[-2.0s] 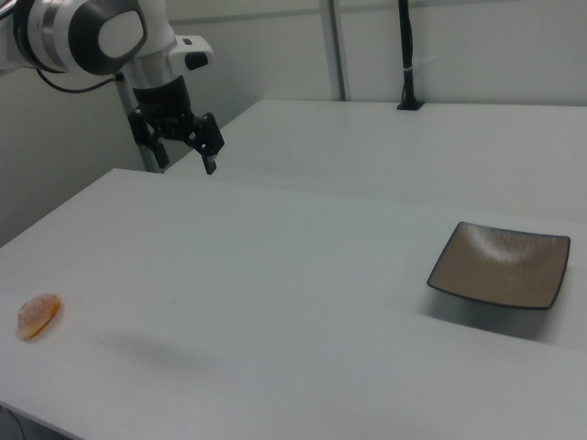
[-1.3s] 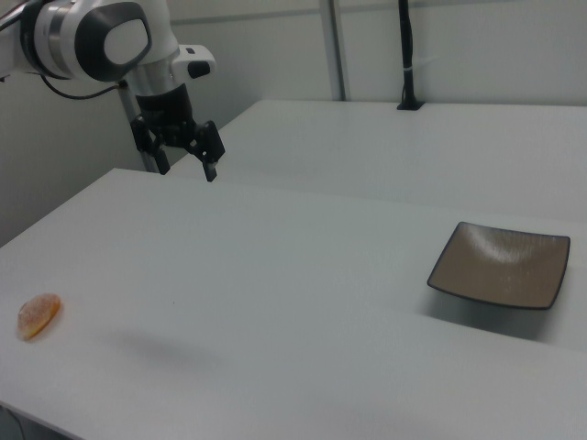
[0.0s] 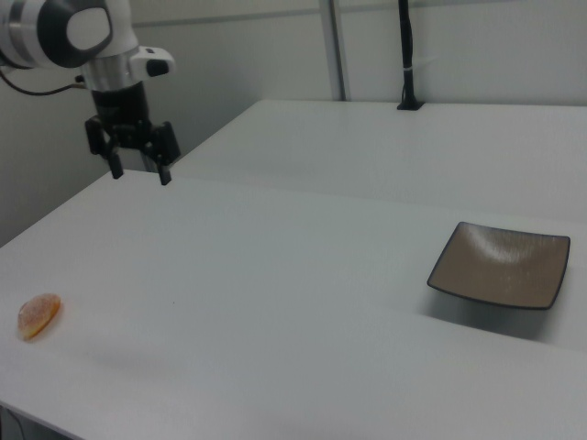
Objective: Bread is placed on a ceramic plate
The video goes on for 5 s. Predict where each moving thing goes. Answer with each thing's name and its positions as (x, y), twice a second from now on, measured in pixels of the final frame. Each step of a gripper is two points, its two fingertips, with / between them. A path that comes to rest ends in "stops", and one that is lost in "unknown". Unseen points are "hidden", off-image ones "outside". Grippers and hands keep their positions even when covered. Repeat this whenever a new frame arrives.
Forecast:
small bread roll: (39, 316) (39, 316) (39, 316) (39, 316) (39, 316) (39, 316) (41, 309) (50, 273) (60, 238) (107, 222) (180, 218)
gripper: (167, 183)/(123, 178) (85, 197)/(41, 195) (49, 229)/(10, 226) (46, 270)/(10, 267) (50, 304)/(16, 301) (53, 315)/(20, 312) (44, 321)/(26, 320) (42, 310)/(34, 310) (60, 250)/(53, 248) (102, 215)/(94, 213) (175, 219)/(165, 218)

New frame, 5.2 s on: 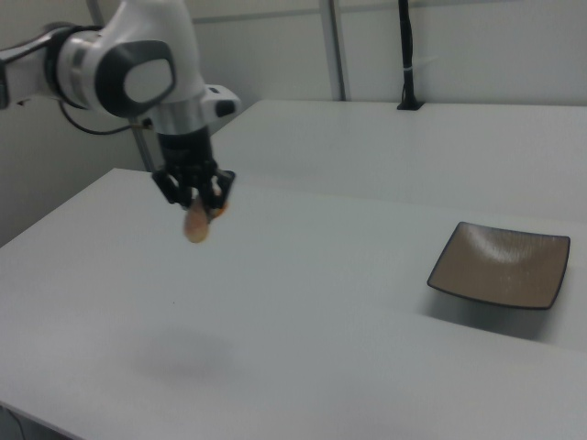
small bread roll: (205, 217) (317, 219) (389, 227) (434, 238) (480, 250) (490, 258) (491, 266) stops
gripper: (207, 223)/(197, 222) (313, 228)/(302, 228) (421, 222)/(411, 223) (474, 228)/(464, 229) (497, 253)/(487, 254) (507, 263)/(476, 265) (517, 257)/(470, 262) (516, 198)/(468, 206) (423, 151)/(373, 149) (267, 144)/(224, 128) (179, 180)/(143, 165)

